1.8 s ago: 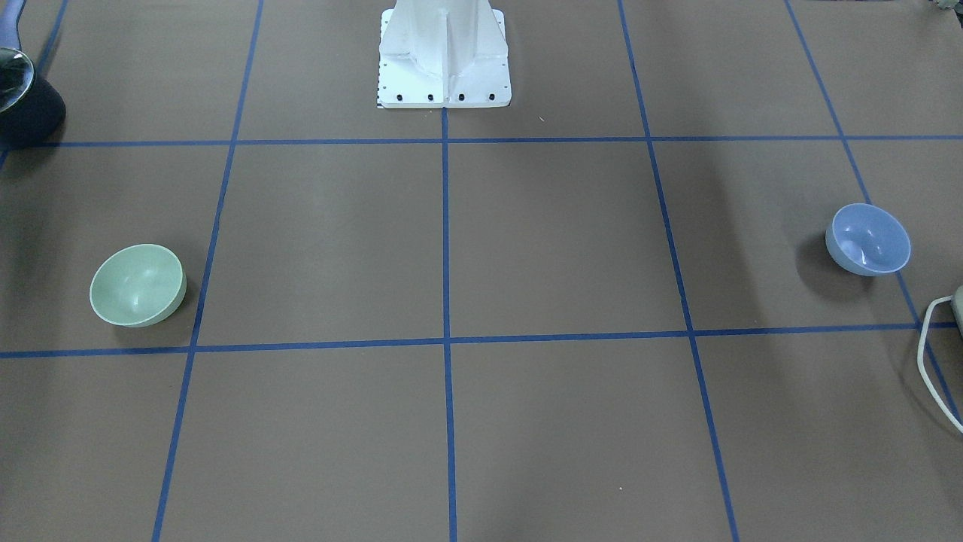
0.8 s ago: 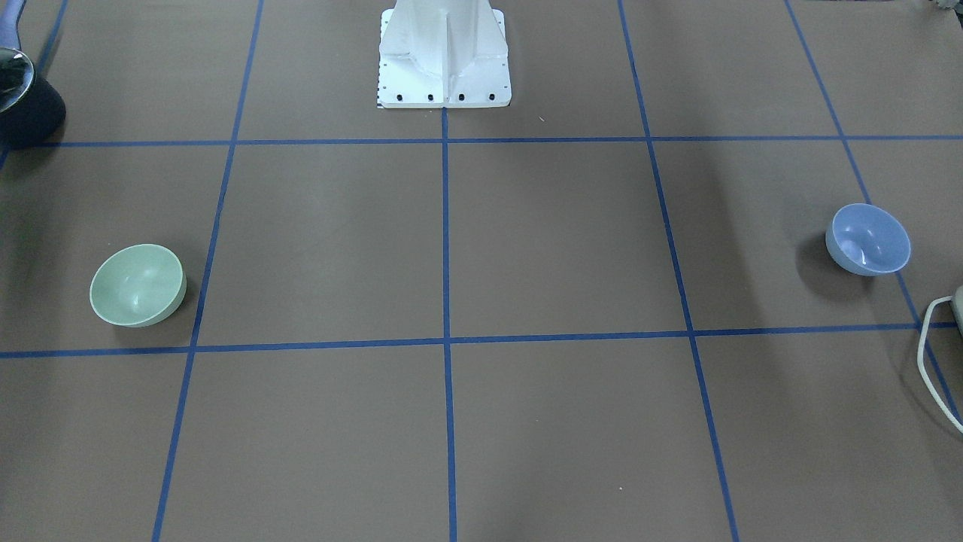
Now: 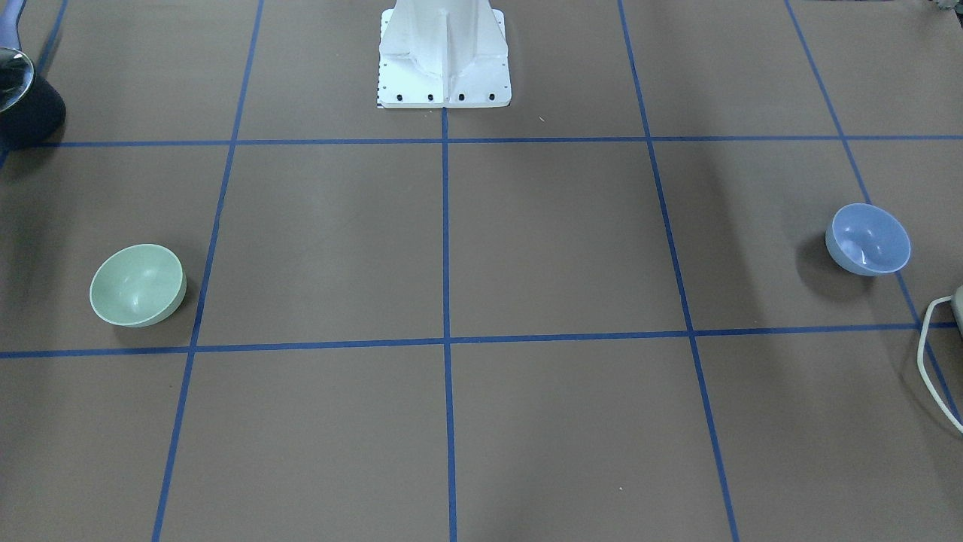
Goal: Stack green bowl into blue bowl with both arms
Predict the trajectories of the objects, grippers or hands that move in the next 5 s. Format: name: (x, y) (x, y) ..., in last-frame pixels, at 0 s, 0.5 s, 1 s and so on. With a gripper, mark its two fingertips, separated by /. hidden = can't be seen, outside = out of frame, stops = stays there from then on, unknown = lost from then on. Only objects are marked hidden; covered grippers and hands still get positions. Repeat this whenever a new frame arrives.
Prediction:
robot's left gripper: outside outside outside outside outside/(934, 230) (957, 240)/(909, 235) (938, 244)/(891, 239) (929, 245)/(885, 239) (924, 246)/(886, 241) (913, 247)/(890, 244) (901, 247)/(894, 247)
robot's right gripper: outside outside (9, 341)/outside (52, 319)/outside (86, 302)/(30, 309) (94, 296)/(39, 304) (110, 294)/(56, 302) (114, 296)/(60, 304) (119, 296)/(75, 303) (115, 298)/(91, 302) (108, 301)/(104, 301)

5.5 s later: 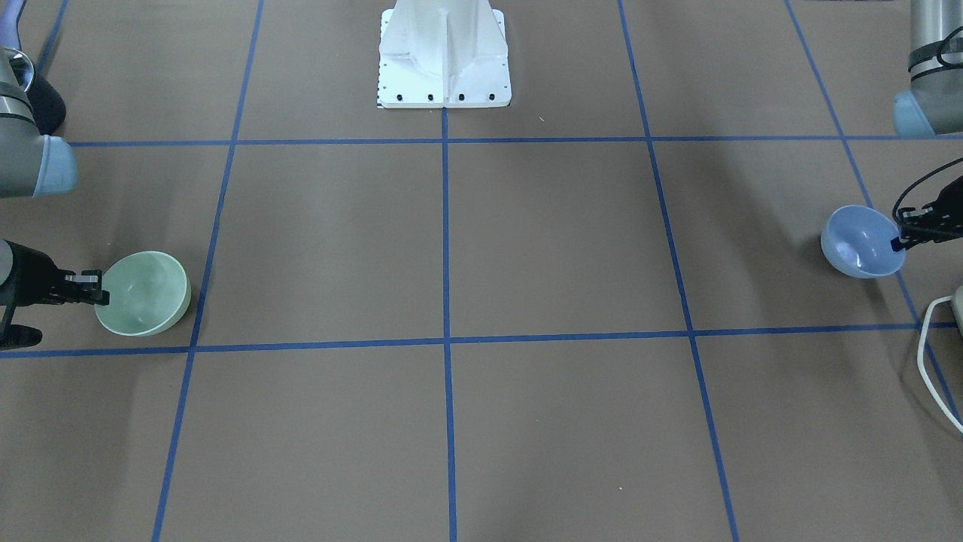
green bowl: (143, 294) (149, 294) (160, 295) (178, 296) (203, 295) (269, 284) (304, 276) (310, 273) stops
blue bowl: (862, 242) (842, 241) (816, 238) (779, 234) (722, 229) (563, 221) (475, 223) (452, 234) (442, 236) stops
robot's left gripper: (895, 249)/(892, 248) (888, 250)/(886, 250) (853, 246)/(851, 245) (826, 241)/(824, 241) (705, 237)/(703, 236) (573, 226)/(571, 225) (491, 231)/(489, 231) (481, 243)/(478, 242) (488, 248)/(486, 247) (484, 243)/(481, 243) (480, 240)/(477, 239)
robot's right gripper: (108, 301)/(105, 301) (112, 303)/(109, 304) (119, 303)/(116, 303) (133, 303)/(131, 304) (186, 306)/(184, 307) (248, 296)/(245, 296) (273, 282)/(270, 283) stops

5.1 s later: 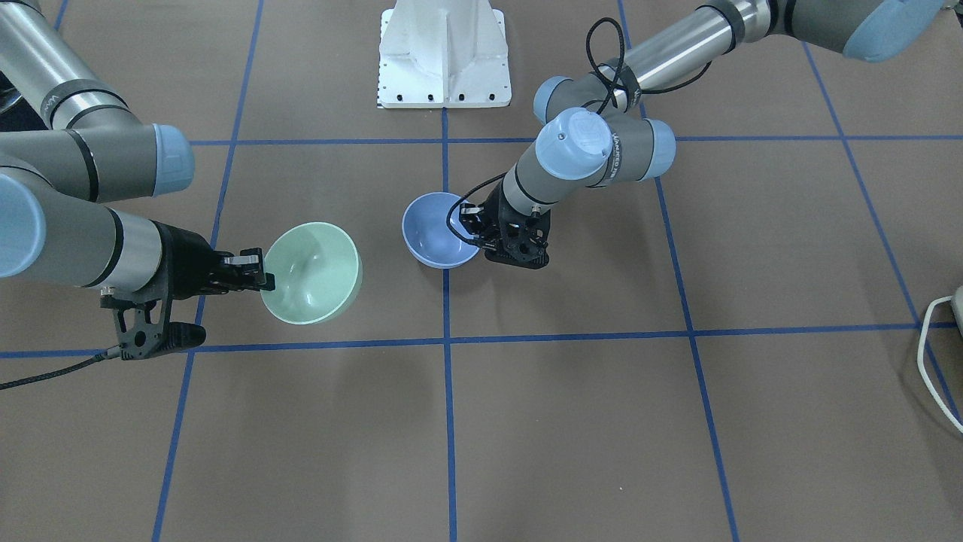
green bowl: (311, 273) (313, 270) (383, 251) (428, 232) (436, 220) stops
robot's left gripper: (481, 239)/(476, 239) (496, 232)/(457, 223) (597, 234)/(547, 223) (729, 257)/(679, 241) (754, 258)/(705, 241) (755, 259)/(706, 242) (756, 259)/(707, 241) (756, 258)/(707, 241) (810, 258)/(760, 239) (910, 253)/(857, 230) (957, 244)/(902, 218)
robot's right gripper: (274, 284)/(271, 284) (275, 282)/(272, 282) (341, 263)/(338, 263) (396, 238)/(393, 239) (397, 226)/(394, 227) stops

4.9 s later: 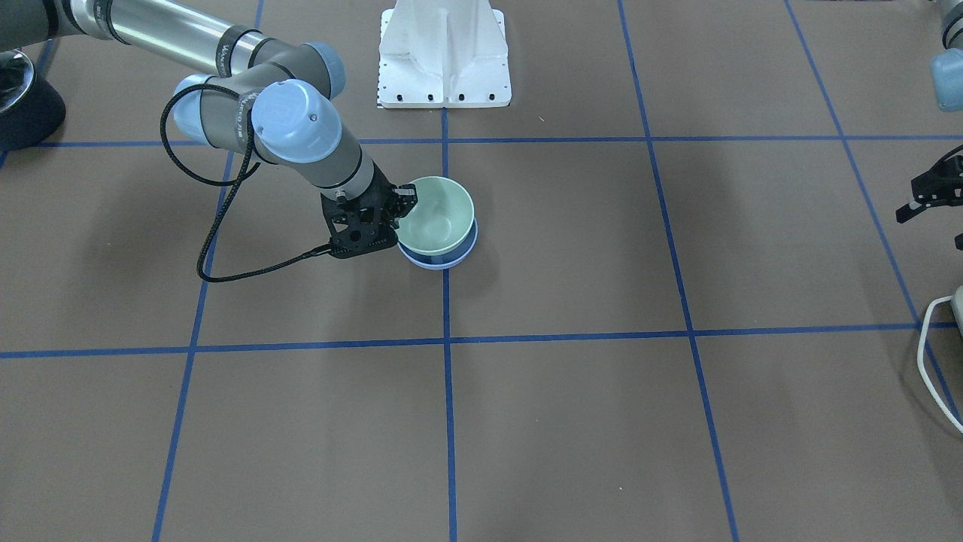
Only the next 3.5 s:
robot's left gripper: (953, 245)/(899, 220) outside/(915, 211) outside/(917, 210) outside/(917, 210) outside/(921, 211) outside/(949, 218) outside outside
robot's right gripper: (397, 225)/(394, 225) (394, 230)/(391, 231) (397, 233)/(395, 234) (403, 229)/(398, 230) (408, 228)/(370, 237) (278, 296)/(219, 307) (18, 378)/outside outside

